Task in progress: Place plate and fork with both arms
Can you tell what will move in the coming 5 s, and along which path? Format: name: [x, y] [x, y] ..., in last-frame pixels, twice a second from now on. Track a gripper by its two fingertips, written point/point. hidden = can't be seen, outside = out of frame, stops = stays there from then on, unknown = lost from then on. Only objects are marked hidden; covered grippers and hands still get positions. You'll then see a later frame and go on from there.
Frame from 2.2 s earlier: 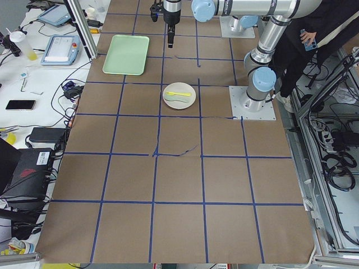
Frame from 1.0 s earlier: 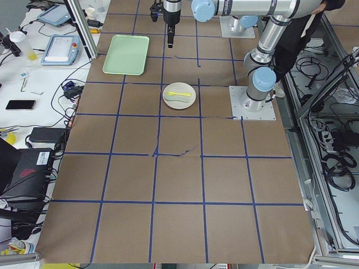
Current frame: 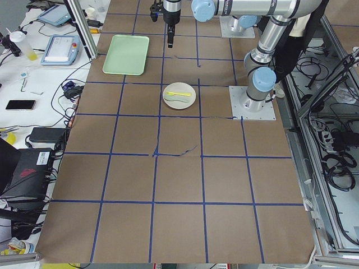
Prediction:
cream round plate: [179, 96] [179, 96] [179, 96] [179, 96] [179, 96] [176, 92] [169, 87] [162, 80] [147, 67] [133, 54] [128, 52]
yellow plastic fork: [178, 94] [178, 94] [178, 94] [178, 94] [178, 94] [175, 90] [168, 84] [163, 79] hidden hidden hidden
robot's left gripper: [170, 48]/[171, 36] [170, 49]/[171, 37] [167, 70]/[168, 58] [173, 103]/[175, 91] [179, 114]/[179, 105] [178, 112]/[178, 110] [174, 108]/[174, 107] [164, 94]/[164, 94] [146, 77]/[146, 77] [133, 67]/[133, 66] [127, 63]/[127, 63]

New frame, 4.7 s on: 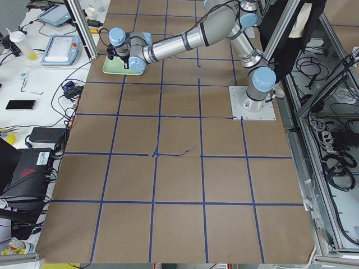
robot's left gripper: [130, 65]/[130, 64] [127, 63]/[127, 63] [127, 64]/[127, 63] [127, 66]/[128, 57] [138, 65]/[139, 53] [156, 51]/[157, 40] [168, 39]/[169, 27] [170, 41]/[171, 30] [170, 41]/[171, 30] [170, 43]/[171, 32] [172, 45]/[173, 33]
robot's right gripper: outside outside outside outside outside outside outside outside [160, 4]/outside [140, 25]/[142, 17] [128, 43]/[131, 36]

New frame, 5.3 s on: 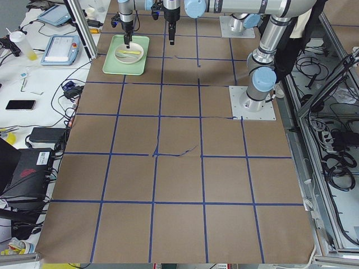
yellow plastic fork: [129, 52] [129, 52] [129, 52] [128, 51] [127, 48] [127, 43] [130, 40] [132, 42] stops
robot's right gripper: [129, 48]/[131, 41] [132, 55]/[134, 49] [134, 55]/[135, 51] [134, 54]/[135, 52] [133, 52]/[134, 50] [132, 46]/[133, 44] [137, 42]/[137, 41] [138, 44]/[139, 42] [138, 41]/[138, 34] [144, 23]/[145, 15] outside

